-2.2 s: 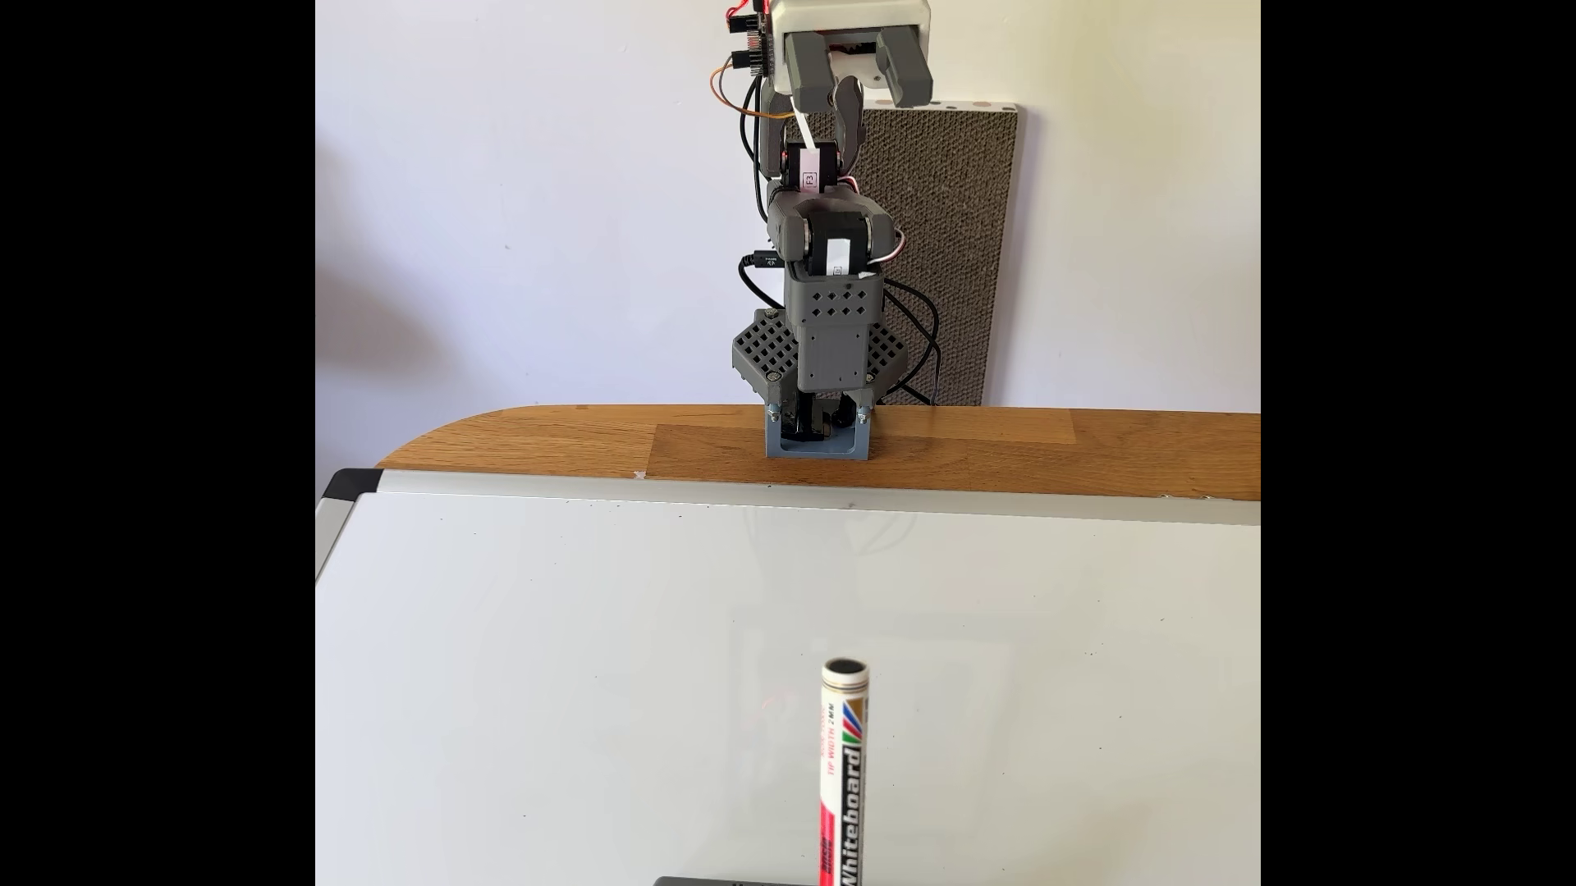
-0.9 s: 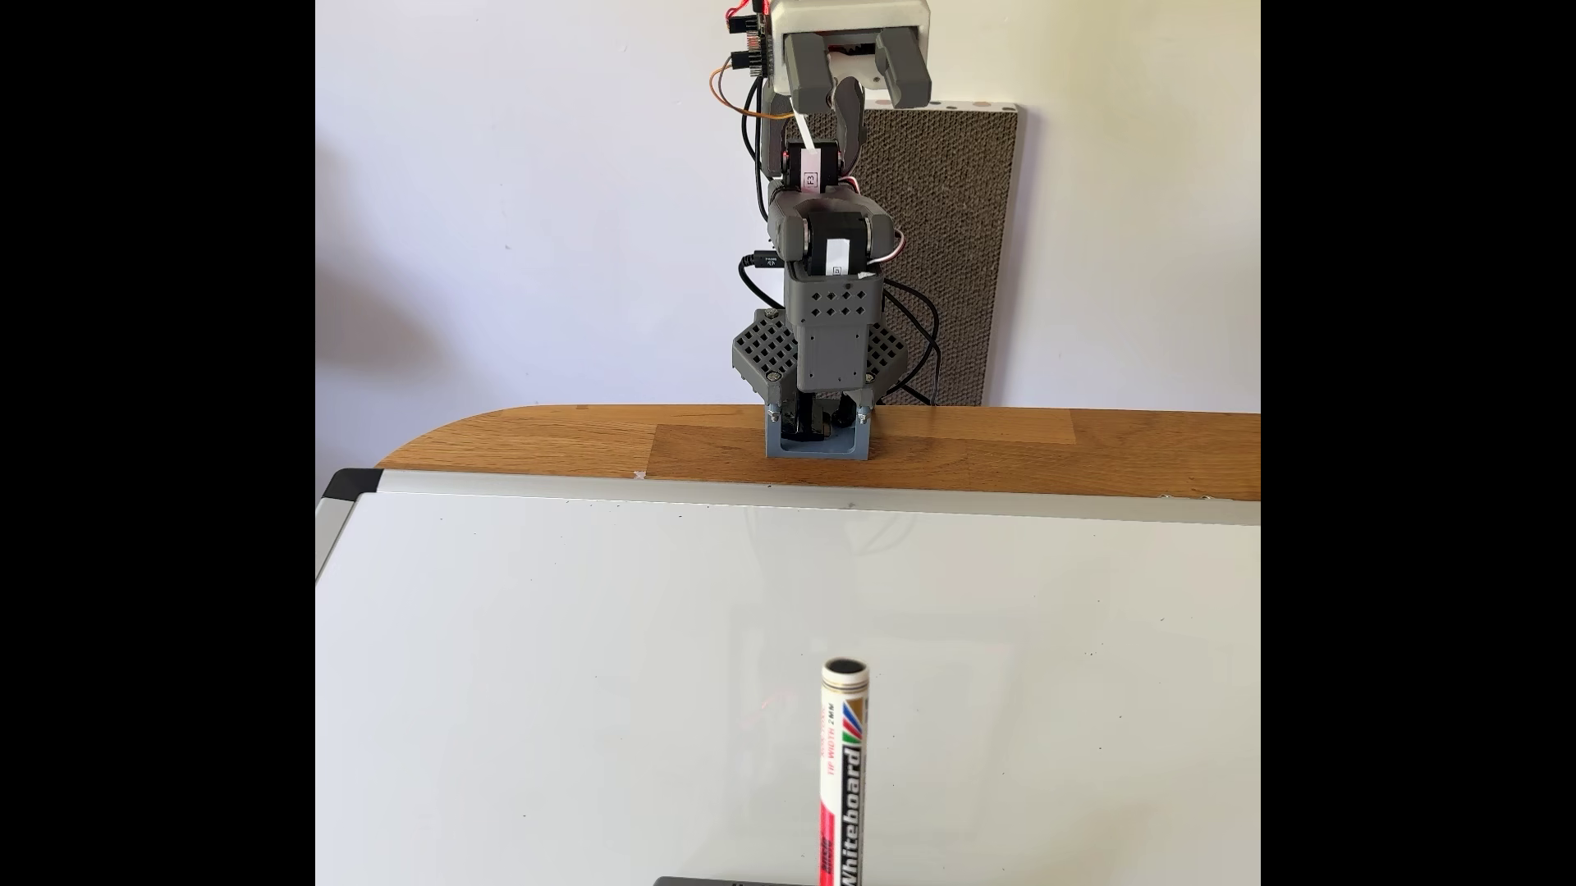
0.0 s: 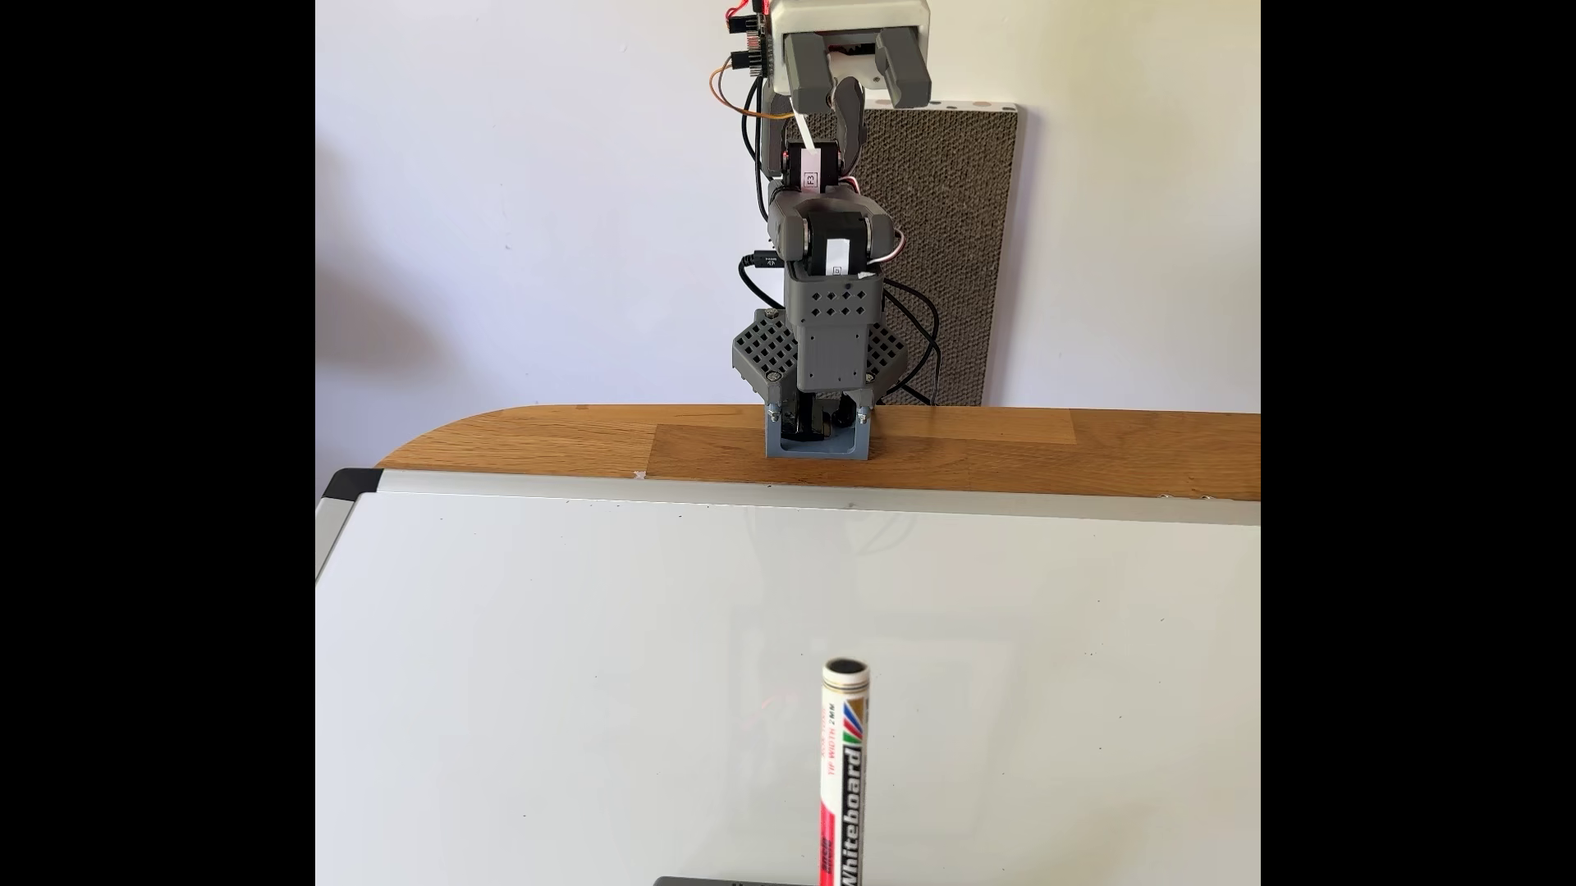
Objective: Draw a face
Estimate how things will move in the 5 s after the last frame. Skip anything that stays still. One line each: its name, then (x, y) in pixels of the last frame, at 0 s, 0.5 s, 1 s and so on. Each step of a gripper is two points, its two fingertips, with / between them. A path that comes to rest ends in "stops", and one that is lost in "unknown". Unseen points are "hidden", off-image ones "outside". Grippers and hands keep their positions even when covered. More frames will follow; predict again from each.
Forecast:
gripper: (864, 47)/(847, 238) (865, 42)/(848, 236) (922, 90)/(883, 281) (936, 391)/(888, 462) (887, 562)/(837, 558) (882, 626)/(834, 580) (878, 629)/(832, 563) (879, 633)/(833, 564) (876, 652)/(832, 566) (871, 652)/(820, 566) (860, 663)/(810, 581)

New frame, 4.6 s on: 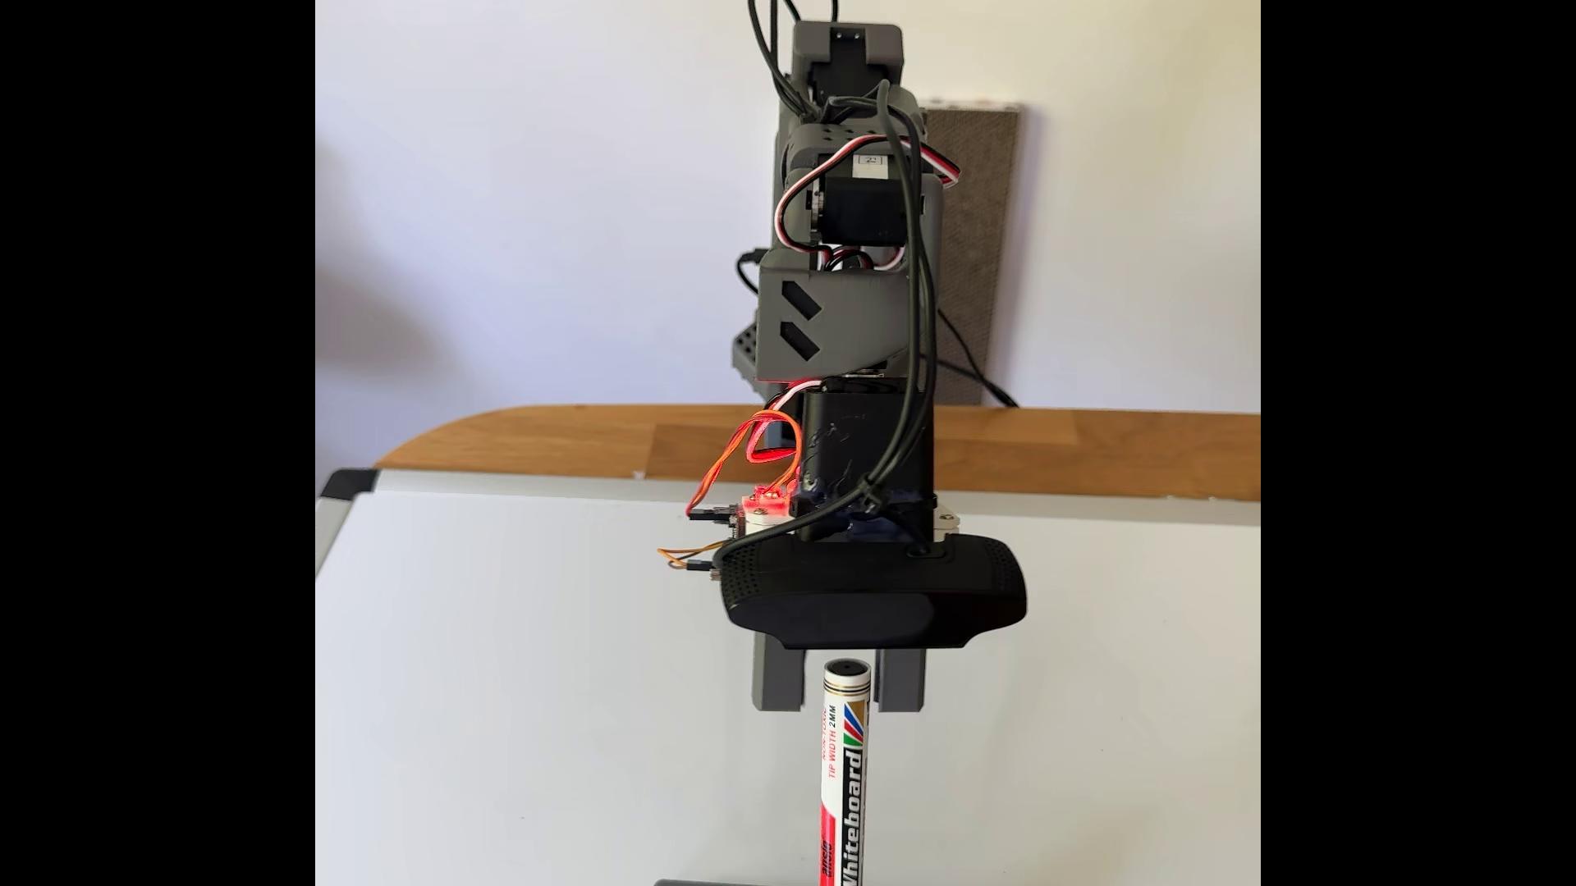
gripper: (861, 652)/(814, 566) (859, 672)/(812, 592) (875, 681)/(824, 605) (880, 688)/(828, 609) (879, 702)/(827, 616) (887, 690)/(824, 618) (887, 691)/(824, 618) (886, 689)/(823, 613) (886, 689)/(823, 612) (885, 717)/(843, 663) (885, 724)/(867, 701)

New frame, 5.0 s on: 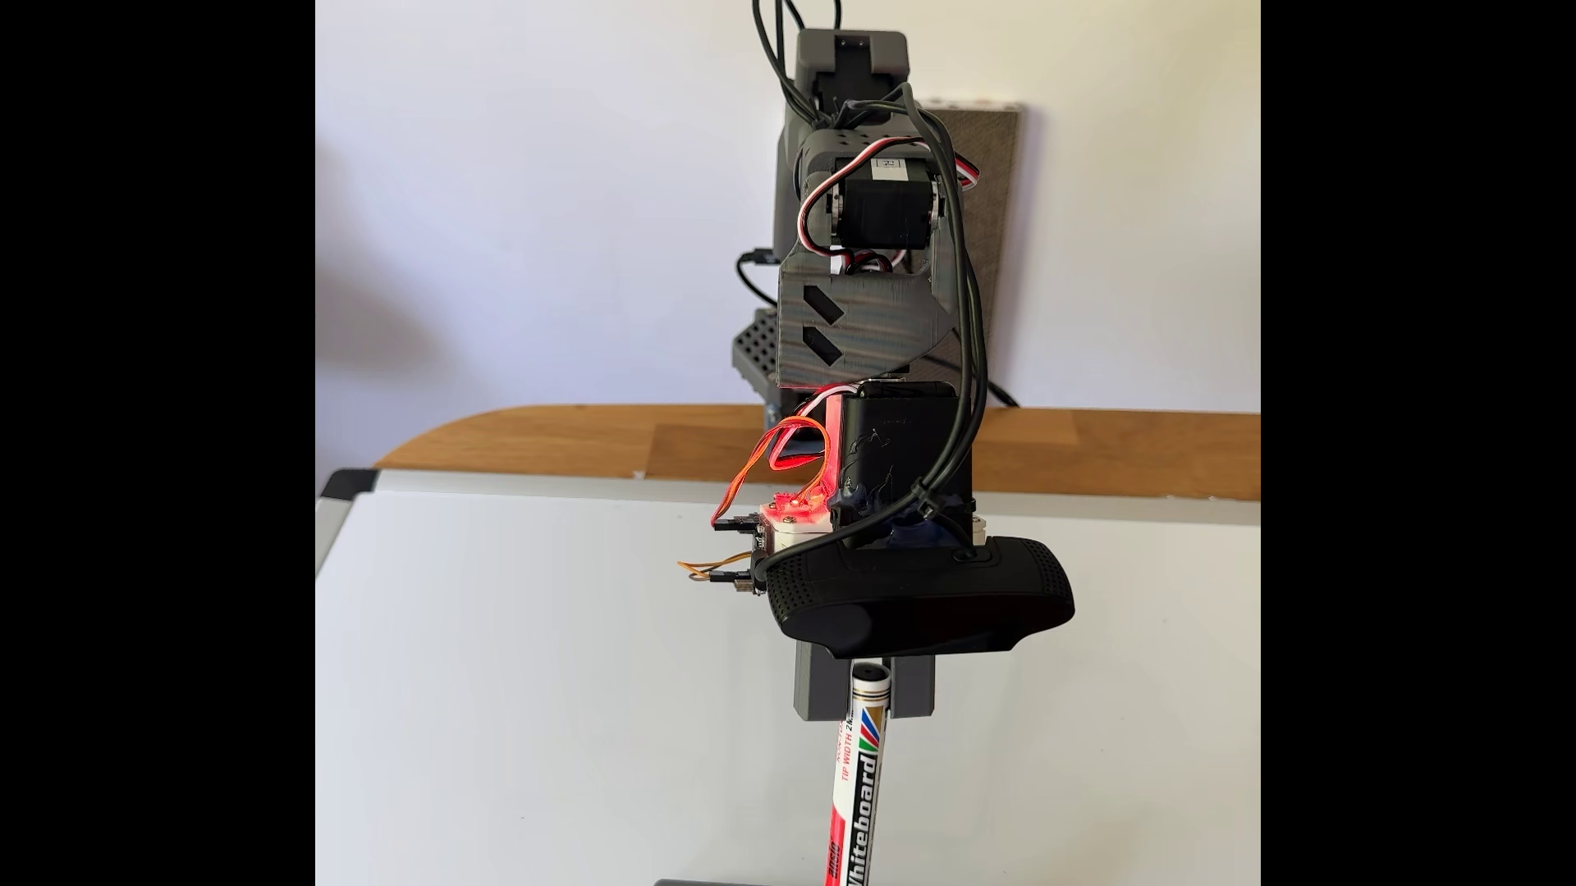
whiteboard marker: (855, 815) (853, 815) (852, 815) (850, 815) (847, 811) (849, 798) (865, 748) (878, 684) (934, 619) (990, 555) (990, 597)
gripper: (885, 724)/(867, 701) (882, 713)/(875, 704) (881, 710)/(881, 709) (880, 710)/(879, 709) (876, 704)/(876, 703) (875, 673)/(874, 672) (885, 649)/(884, 648) (885, 541)/(884, 540) (929, 411)/(928, 411) (1041, 399)/(1039, 399) (1031, 473)/(1029, 474)

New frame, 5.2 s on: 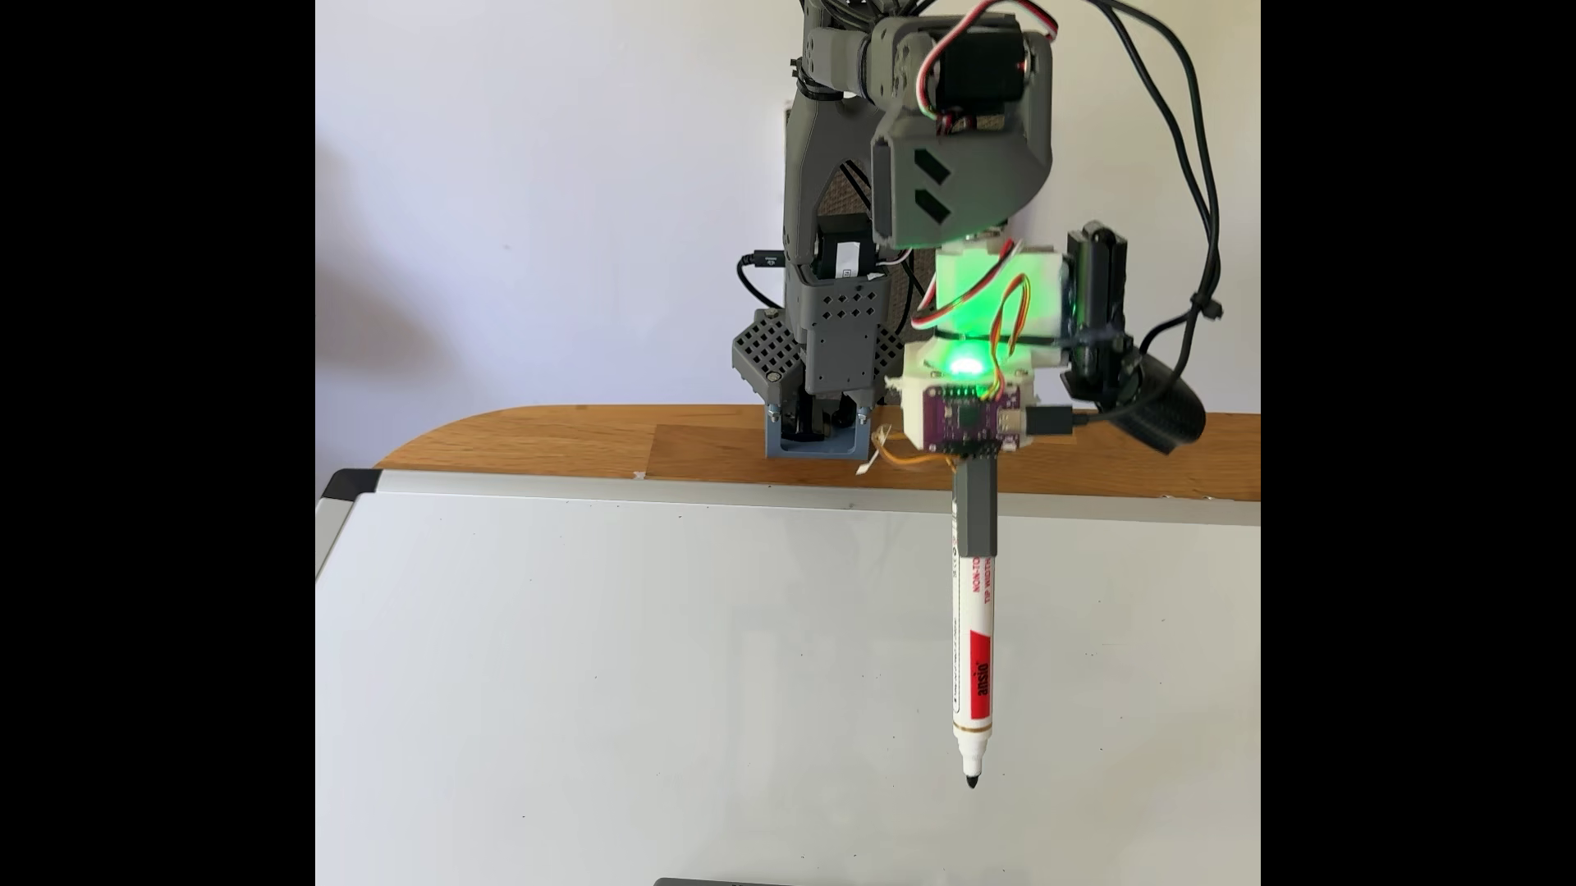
whiteboard marker: (975, 642) (995, 706) (988, 721) (983, 701) (950, 666) (861, 671) (771, 704) (768, 719) (776, 664) (895, 585) (986, 533)
gripper: (1011, 529)/(1009, 529) (1025, 597)/(1023, 597) (1021, 612)/(1019, 612) (1007, 596)/(1005, 596) (996, 560)/(993, 560) (879, 563)/(876, 563) (805, 606)/(803, 606) (805, 614)/(802, 613) (809, 569)/(807, 568) (881, 510)/(879, 510) (1052, 407)/(1050, 407)

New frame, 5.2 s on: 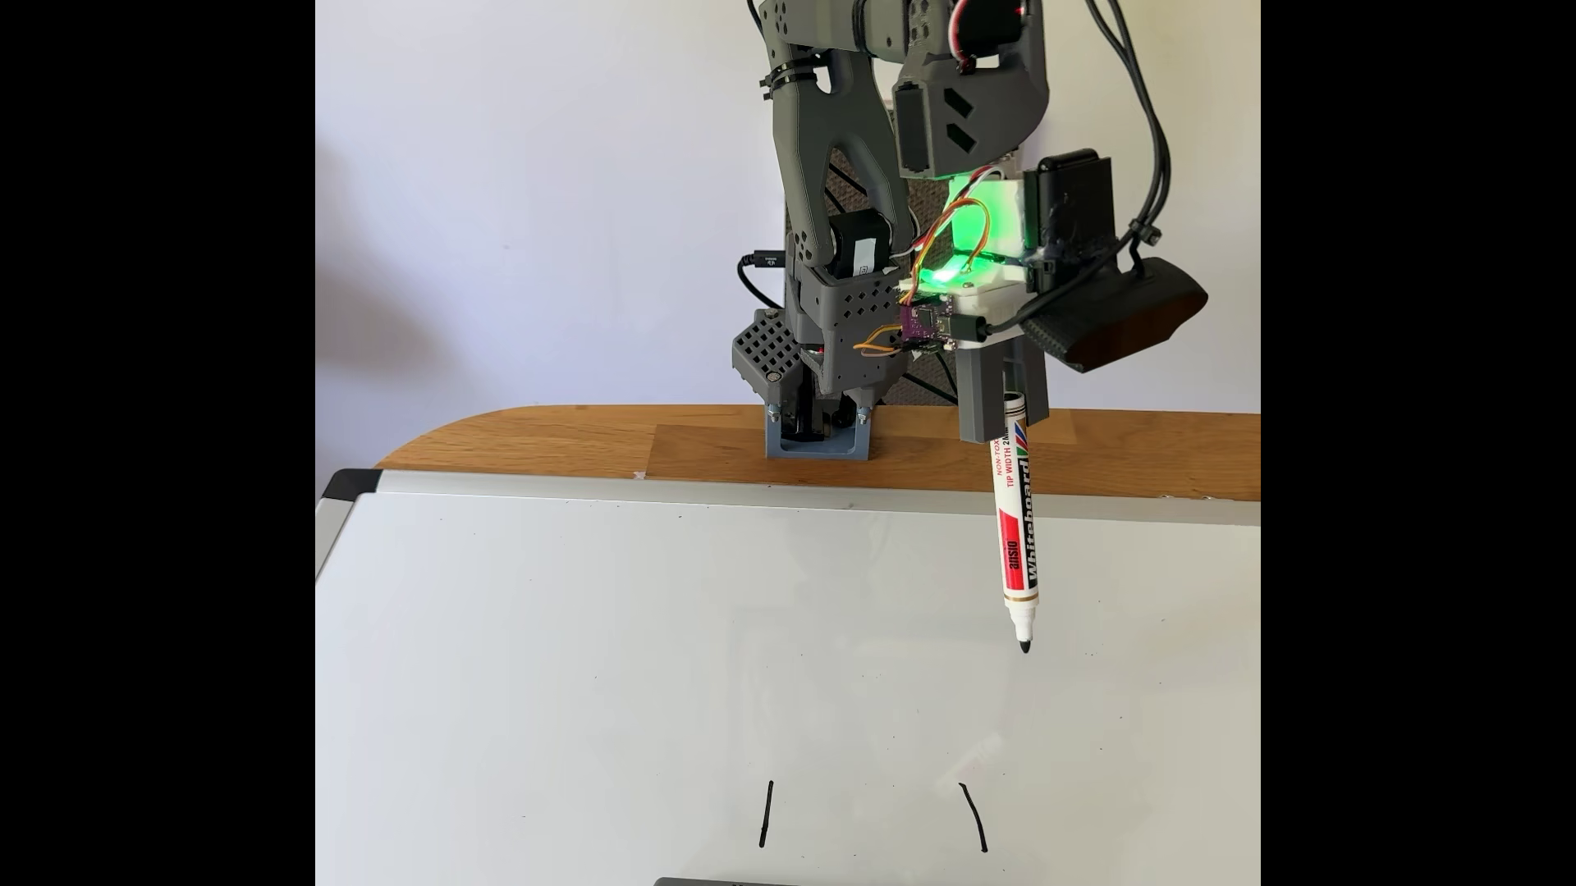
whiteboard marker: (1015, 519) (1027, 564) (965, 574) (904, 585) (831, 591) (713, 580) (762, 493) (852, 386) (918, 261) (937, 171) (938, 172)
gripper: (1041, 420)/(1039, 420) (1052, 459)/(1050, 459) (1048, 468)/(1046, 467) (982, 487)/(981, 487) (836, 502)/(835, 501) (710, 489)/(710, 488) (713, 461)/(713, 461) (878, 313)/(877, 314) (907, 184)/(906, 185) (906, 106)/(905, 108) (907, 106)/(906, 108)

